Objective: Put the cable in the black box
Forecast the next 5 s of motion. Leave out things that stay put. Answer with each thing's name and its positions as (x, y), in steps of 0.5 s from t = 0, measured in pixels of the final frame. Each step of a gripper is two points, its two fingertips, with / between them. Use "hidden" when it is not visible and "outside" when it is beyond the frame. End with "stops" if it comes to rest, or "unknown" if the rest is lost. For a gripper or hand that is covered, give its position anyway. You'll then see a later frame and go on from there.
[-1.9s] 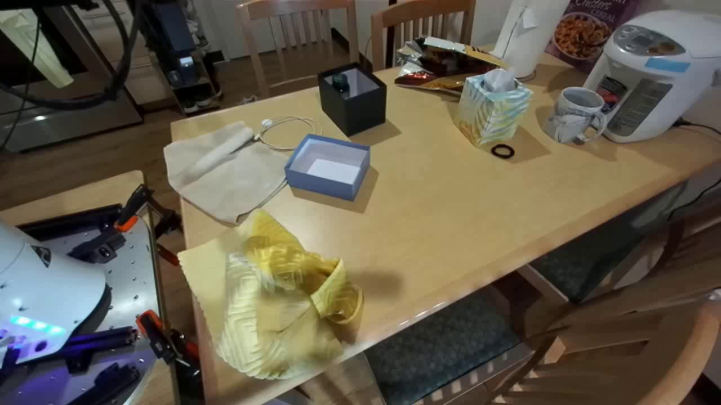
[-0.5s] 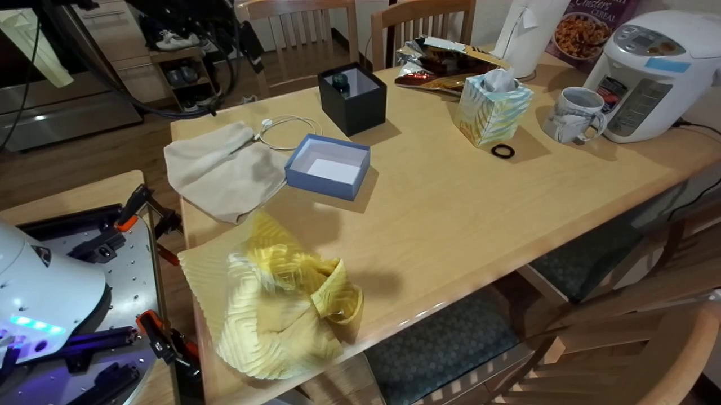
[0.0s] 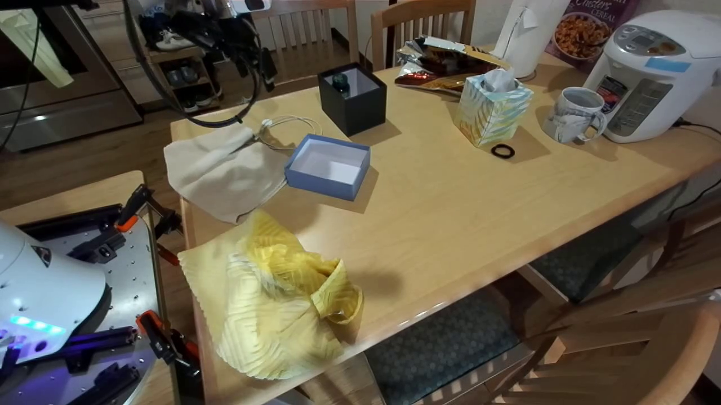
white cable: (286, 133) (286, 133) (286, 133) (286, 133) (286, 133) (286, 133) (286, 133) (286, 133) (287, 133) (288, 129) (295, 104)
gripper: (270, 90)/(247, 77) (277, 96)/(258, 86) (286, 106)/(275, 93) (276, 126)/(273, 110) (271, 114)/(270, 102) (276, 116)/(274, 103) (277, 119)/(274, 102) (280, 123)/(278, 108) (283, 122)/(282, 114) (286, 114)/(286, 114) (291, 81)/(291, 81)

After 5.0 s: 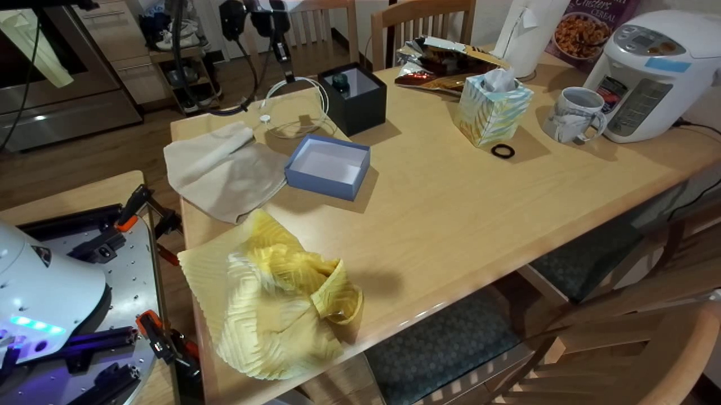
white cable: (295, 104) (304, 61) (312, 42) (321, 24) (342, 21) (361, 20) (338, 23) (337, 41) (346, 38) (354, 34) (361, 32)
gripper: (291, 81)/(291, 81) (294, 37)/(294, 37) outside outside outside outside outside (320, 18)/(319, 18) (313, 35)/(313, 35) (328, 12)/(328, 12) outside

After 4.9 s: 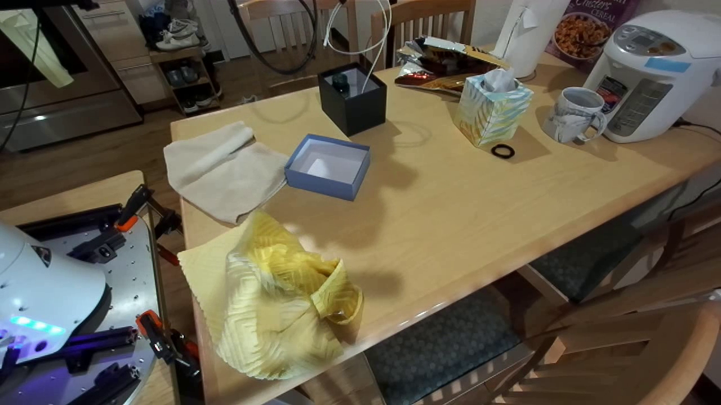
white cable: (362, 32) (356, 36) (351, 40) (344, 44) (334, 47) (325, 50) (330, 44) (333, 40) (343, 47) (357, 59) (354, 69)
gripper: outside outside outside (334, 19)/(334, 18) (323, 23)/(323, 23) (314, 22)/(313, 22) (320, 10)/(319, 9) (321, 6)/(321, 6) (337, 8)/(337, 8) (354, 33)/(354, 33) (352, 47)/(352, 46)

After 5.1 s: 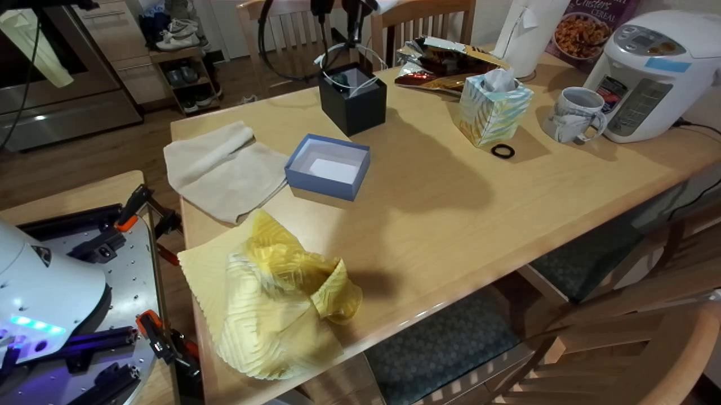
white cable: (353, 70) (348, 60) (350, 71) (347, 80) (343, 83) (338, 80) (335, 73) (337, 66) stops
black box: (353, 98) (353, 98) (353, 98) (353, 98) (350, 100) (343, 101) (336, 101) stops
gripper: (351, 47)/(351, 46) (350, 20)/(350, 19) (353, 36)/(353, 35) (348, 79)/(348, 79) (344, 88)/(347, 82) (343, 94)/(350, 77) (343, 79)/(349, 53) (344, 38)/(346, 8) (343, 25)/outside (332, 15)/outside (352, 13)/outside

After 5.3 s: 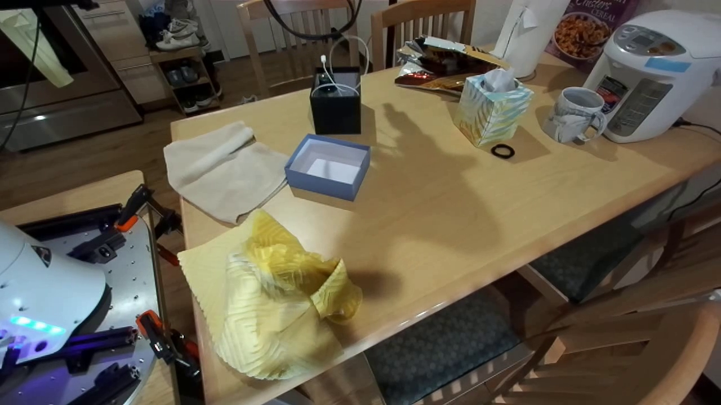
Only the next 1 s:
gripper: outside (364, 1)/outside (338, 31)/(328, 11)

